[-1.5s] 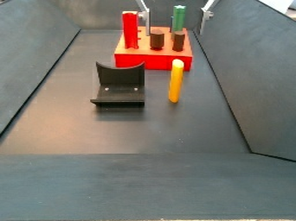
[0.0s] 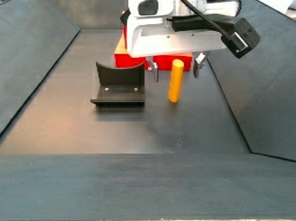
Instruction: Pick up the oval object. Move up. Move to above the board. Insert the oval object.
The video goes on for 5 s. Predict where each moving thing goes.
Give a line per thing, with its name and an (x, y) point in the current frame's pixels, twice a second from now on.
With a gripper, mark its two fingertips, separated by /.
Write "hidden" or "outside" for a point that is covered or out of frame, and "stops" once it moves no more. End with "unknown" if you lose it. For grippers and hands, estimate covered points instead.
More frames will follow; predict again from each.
yellow oval peg: (176, 81) (173, 79) (173, 79) (174, 68) (174, 52) (174, 26) (174, 12) hidden hidden hidden hidden
gripper: (159, 80)/(192, 76) (165, 77)/(180, 76) (165, 76)/(180, 75) (165, 68)/(181, 67) (165, 50)/(182, 49) (165, 21)/(184, 21) outside outside outside outside outside

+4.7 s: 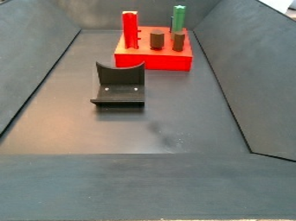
yellow oval peg: hidden hidden (159, 1) (160, 6) (161, 10) (161, 10) (160, 9) (158, 11) (158, 14) (158, 20) (159, 25)
gripper: outside outside outside outside (158, 5)/(162, 9) (161, 5)/(161, 8) (160, 3)/(160, 6) (157, 7)/(156, 9) (158, 9)/(156, 12) (158, 13)/(157, 16) (159, 20)/(157, 24)

